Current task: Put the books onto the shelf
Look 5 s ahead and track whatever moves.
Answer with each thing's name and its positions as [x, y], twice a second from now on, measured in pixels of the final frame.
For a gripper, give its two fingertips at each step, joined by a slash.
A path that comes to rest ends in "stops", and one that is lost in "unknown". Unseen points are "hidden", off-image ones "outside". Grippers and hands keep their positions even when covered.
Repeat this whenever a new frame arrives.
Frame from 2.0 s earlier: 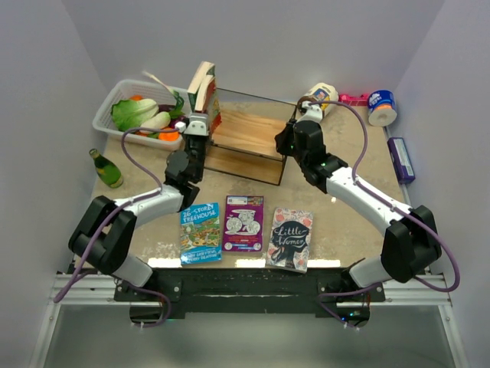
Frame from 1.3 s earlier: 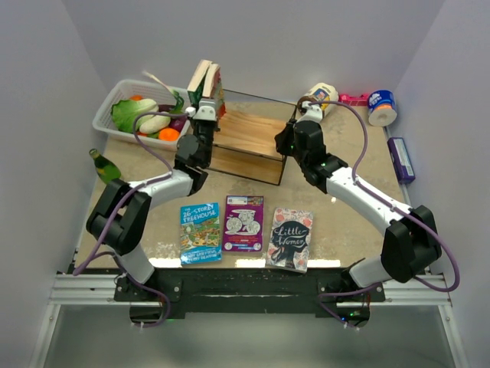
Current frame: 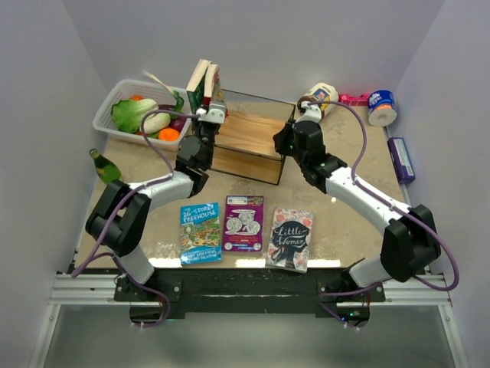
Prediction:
robot's left gripper: [202, 99]/[210, 101] [202, 102]/[209, 103] [206, 100]/[212, 101] [204, 96]/[219, 98] [201, 99]/[223, 104] [185, 85]/[209, 87] [181, 83]/[205, 84] [173, 78]/[199, 79] [148, 74]/[178, 71] [135, 98]/[164, 94] [146, 133]/[171, 130]
robot's right gripper: [275, 137]/[276, 138] [275, 137]/[276, 137] [274, 137]/[276, 137] [274, 137]/[275, 137] [272, 136]/[273, 137] [272, 136]/[273, 137] [272, 136]/[273, 137] [272, 136]/[273, 137] [272, 137]/[273, 137] [272, 147]/[284, 149] [289, 157]/[302, 159]

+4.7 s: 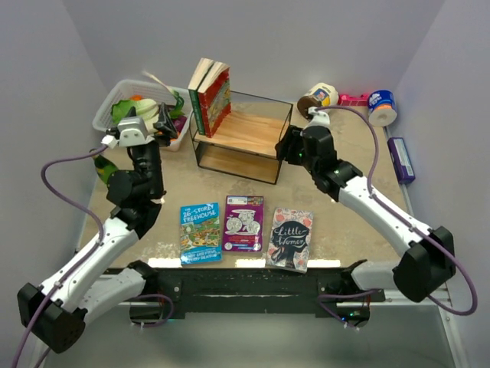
purple book: [243, 223] [243, 223] [243, 223] [242, 223] [241, 222] [248, 222] [255, 231] [257, 227] [256, 204] [243, 159] [237, 114]
robot's left gripper: [134, 107]/[162, 103] [169, 156]/[190, 154] [210, 220]/[224, 218] [214, 218]/[227, 216] [217, 212]/[230, 210] [224, 217]/[238, 216] [240, 227]/[243, 226] [241, 237]/[243, 236] [242, 194]/[245, 196] [226, 155]/[231, 157] [220, 115]/[227, 117]
robot's right gripper: [277, 146]/[291, 148] [285, 180]/[297, 181] [260, 219]/[272, 220] [250, 213]/[262, 214] [253, 211]/[253, 211] [264, 211]/[265, 211] [271, 220]/[271, 220] [263, 211]/[275, 211] [272, 176]/[286, 175] [289, 167]/[305, 167] [286, 166]/[303, 167]

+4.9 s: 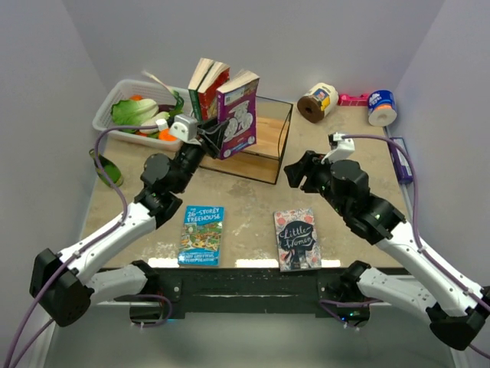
purple book: [237, 115] [238, 111] [239, 107] [237, 107] [236, 108] [239, 105] stops
robot's left gripper: [220, 116]/[226, 119] [228, 107]/[234, 110] [225, 111]/[231, 114] [223, 118]/[229, 121] [223, 119]/[228, 121] [229, 112]/[234, 113] [228, 115]/[235, 118] [225, 127]/[238, 133] [218, 128]/[234, 134] [207, 134]/[225, 141] [209, 140]/[223, 145]
robot's right gripper: [286, 167]/[303, 168] [287, 148]/[304, 152] [279, 126]/[295, 132] [279, 129]/[289, 133] [279, 128]/[286, 130] [278, 128]/[284, 130] [277, 128]/[284, 130] [277, 128]/[284, 131] [274, 128]/[288, 133] [285, 126]/[300, 131] [290, 162]/[303, 164]

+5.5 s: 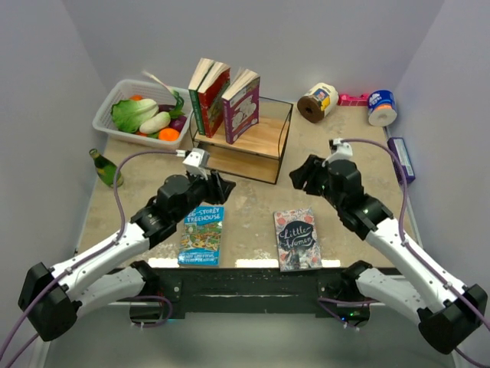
purple book: [241, 107] [241, 107] [241, 107] [241, 107] [242, 106] [241, 105] [225, 102] [218, 101] stops
robot's left gripper: [222, 179]/[234, 182] [244, 132]/[256, 137] [255, 129]/[267, 135] [251, 125]/[261, 129] [252, 127]/[261, 130] [254, 118]/[263, 120] [234, 111]/[244, 112] [228, 109]/[237, 110] [225, 111]/[234, 112] [222, 112]/[233, 114] [221, 110]/[232, 112]
robot's right gripper: [291, 173]/[304, 175] [272, 127]/[287, 130] [279, 128]/[285, 129] [281, 127]/[283, 127] [281, 126]/[283, 127] [281, 126]/[283, 127] [280, 126]/[282, 127] [280, 126]/[282, 127] [279, 125]/[281, 126] [278, 125]/[280, 126] [271, 127]/[282, 130]

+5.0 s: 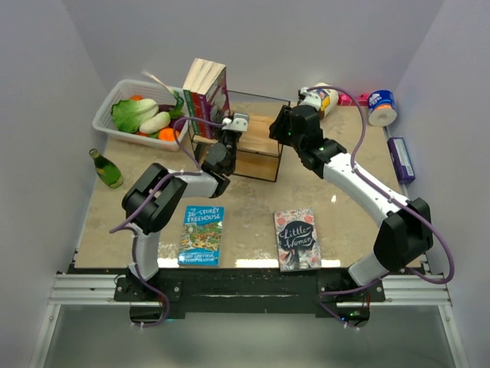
Little Women book: [298, 239] [298, 239] [298, 239] [297, 239] [294, 239] [292, 239] [285, 239] [273, 241] [263, 246] stops
robot's left gripper: [221, 110]/[232, 112] [222, 110]/[235, 112] [225, 115]/[239, 118] [226, 124]/[244, 128] [251, 240]/[262, 245] [254, 246]/[269, 249] [253, 257]/[267, 258] [261, 266]/[269, 265] [247, 267]/[260, 266] [243, 261]/[256, 258] [250, 268]/[255, 267]
robot's right gripper: [271, 127]/[282, 130] [276, 123]/[290, 127] [282, 123]/[297, 128] [300, 162]/[316, 166] [302, 202]/[322, 208] [297, 224]/[316, 232] [284, 223]/[295, 227] [280, 226]/[285, 228] [275, 234]/[278, 235] [269, 232]/[270, 233] [269, 235]/[271, 236]

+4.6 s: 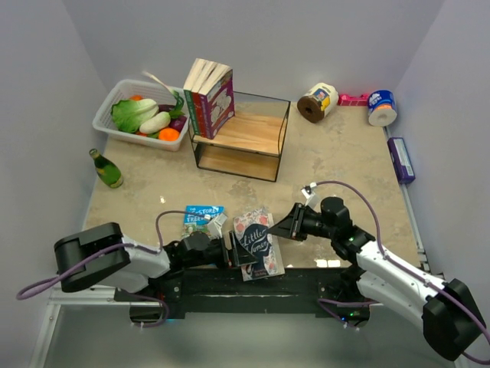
Little Women book: [258, 244] [261, 245] [264, 247] [263, 223] [263, 215] [261, 216] [257, 197] [251, 144] [243, 111] [233, 98] [233, 94]
robot's left gripper: [244, 260]/[257, 258] [251, 269]/[254, 268] [252, 264]/[254, 264] [249, 241]/[250, 242] [249, 234]/[251, 236] [231, 197]/[240, 207] [248, 204]/[249, 207] [243, 149]/[247, 152] [233, 101]/[240, 103] [225, 95]/[231, 97] [223, 90]/[230, 92]
robot's right gripper: [268, 232]/[270, 233] [271, 236]/[273, 237] [272, 234]/[281, 236] [268, 215]/[282, 214] [264, 212]/[266, 210] [265, 212]/[265, 210] [259, 212]/[260, 210] [267, 152]/[284, 150] [280, 133]/[302, 138] [276, 128]/[297, 133] [277, 129]/[289, 132]

